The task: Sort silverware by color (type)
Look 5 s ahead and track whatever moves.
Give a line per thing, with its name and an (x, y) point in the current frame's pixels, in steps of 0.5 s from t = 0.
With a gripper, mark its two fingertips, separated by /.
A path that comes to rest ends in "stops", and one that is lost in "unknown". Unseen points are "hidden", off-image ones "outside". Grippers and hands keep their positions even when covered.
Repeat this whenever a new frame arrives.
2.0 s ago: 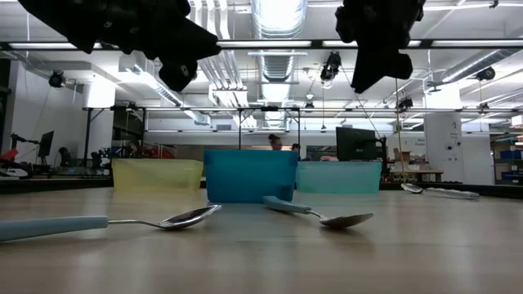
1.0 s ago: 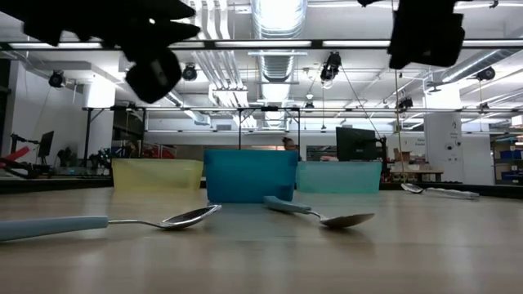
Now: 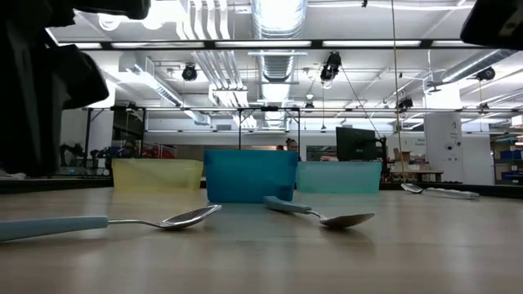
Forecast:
spoon with blue handle: (98, 224) (98, 224) (98, 225) (102, 167) (157, 77) (206, 7) (238, 30) (270, 68) (282, 94) (284, 114) (275, 119)
robot's left gripper: (39, 168)/(28, 164) (78, 200)/(51, 208) (66, 255)/(48, 271) (61, 184)/(59, 185) (146, 24)/(146, 23) outside (248, 28)/(248, 27) (272, 59)/(272, 59) (292, 100)/(292, 100) (282, 114)/(282, 114) (272, 120)/(273, 120)
robot's right gripper: outside outside (520, 24)/(508, 37) (493, 22)/(482, 32) outside/(411, 3) outside outside (345, 9)/(344, 12) (333, 51)/(334, 52) (329, 77)/(331, 79) (318, 86)/(320, 87)

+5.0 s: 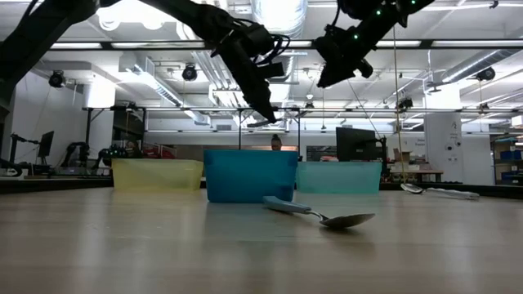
spoon with blue handle: (275, 119) (274, 111) (266, 118) (287, 88) (294, 82) (296, 82) (299, 80) (309, 86) (322, 93) (335, 100) (337, 101)
robot's left gripper: (272, 120)/(273, 120) (271, 112)/(271, 112) (261, 119)/(261, 119) (288, 87)/(289, 86) (290, 84)/(290, 83) (298, 80)/(299, 79) (299, 76)/(300, 76) (301, 73)/(304, 72) (306, 55)/(306, 50) (321, 63)/(322, 58) (324, 70)/(325, 66)
robot's right gripper: (318, 86)/(320, 87) (318, 94)/(320, 96) (310, 108)/(312, 110) (300, 91)/(305, 97) (298, 78)/(305, 87) (298, 69)/(304, 78) (300, 71)/(300, 72) (304, 81)/(304, 81) (328, 97)/(328, 97) stops

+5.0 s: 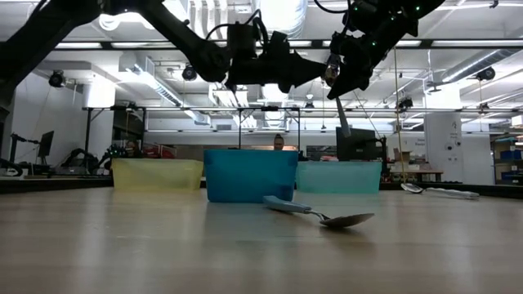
spoon with blue handle: (337, 101) (337, 101) (337, 101) (335, 100) (328, 99) (324, 101) (327, 99) (331, 96) (335, 95) (342, 97) (341, 131)
robot's left gripper: (324, 70)/(325, 66) (333, 79)/(334, 75) (334, 77)/(334, 77) (329, 81)/(329, 81) (319, 86)/(319, 86) (313, 85)/(313, 85) (314, 83)/(314, 83) (318, 78)/(318, 78) (317, 81)/(318, 81) (310, 81)/(311, 78) (288, 43)/(288, 39)
robot's right gripper: (328, 98)/(328, 98) (328, 98)/(328, 98) (328, 98)/(328, 99) (325, 96)/(326, 97) (325, 89)/(330, 91) (325, 100)/(330, 101) (322, 103)/(327, 103) (321, 99)/(323, 98) (324, 101)/(325, 101) (329, 96)/(329, 96) (316, 121)/(316, 121)

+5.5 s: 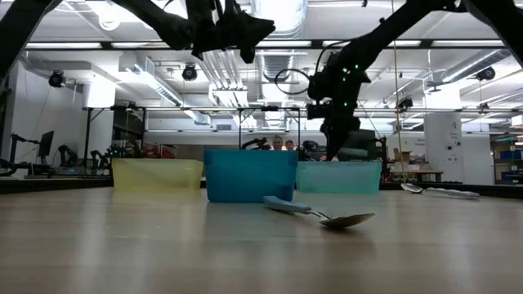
spoon with blue handle: (339, 162) (337, 174) (337, 178) (337, 183) stops
robot's left gripper: (274, 26)/(273, 23) (273, 23)/(272, 19) (273, 23)/(272, 19) (273, 27)/(272, 24) (275, 46)/(274, 43) (251, 15)/(251, 12) (240, 14)/(239, 10) (237, 8)/(237, 3) outside (194, 7)/(194, 3) (197, 15)/(197, 12)
robot's right gripper: (328, 159)/(328, 159) (328, 178)/(328, 178) (326, 181)/(326, 181) (324, 178)/(324, 178) (321, 148)/(321, 149) (301, 107)/(301, 108) (294, 97)/(294, 99) (289, 93)/(289, 95) (286, 86)/(286, 88) (312, 93)/(313, 97) (357, 116)/(359, 119)

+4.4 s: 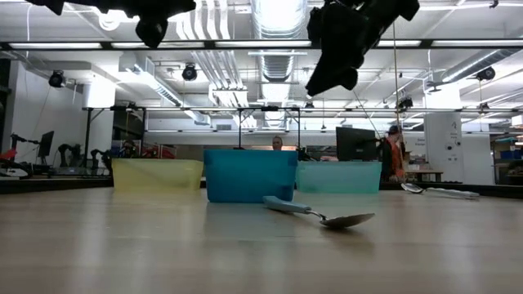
spoon with light gray handle: (440, 192) (440, 192) (440, 192) (440, 192) (440, 192) (440, 192) (440, 192) (440, 192) (440, 192) (441, 187) (418, 156)
robot's left gripper: (194, 6)/(193, 2) (197, 14)/(196, 11) (201, 17)/(200, 14) (201, 14)/(201, 11) (203, 11)/(202, 7) outside stops
robot's right gripper: (307, 90)/(307, 94) (354, 115)/(356, 118) (365, 118)/(367, 121) (348, 112)/(350, 116) (345, 113)/(347, 117) (384, 142)/(388, 143) (431, 179)/(436, 178) (420, 184)/(432, 181) (445, 206)/(454, 204) (447, 201)/(448, 200) (421, 163)/(422, 163)

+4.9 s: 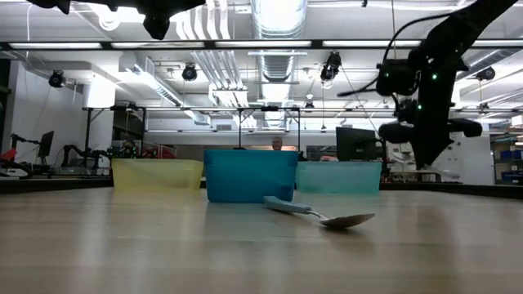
spoon with light gray handle: (426, 167) (387, 113) (309, 77) (260, 91) (240, 113) (246, 121) (251, 127) (257, 135) (256, 142) (250, 145) (247, 145)
robot's left gripper: (204, 0)/outside outside outside outside outside outside outside outside outside outside outside
robot's right gripper: (423, 171)/(424, 171) (386, 117)/(387, 117) (299, 71)/(300, 72) (253, 94)/(254, 95) (235, 116)/(236, 116) (241, 126)/(243, 127) (246, 129)/(247, 129) (253, 136)/(254, 137) (252, 145)/(254, 146) (243, 149)/(245, 150) (242, 148)/(243, 149)

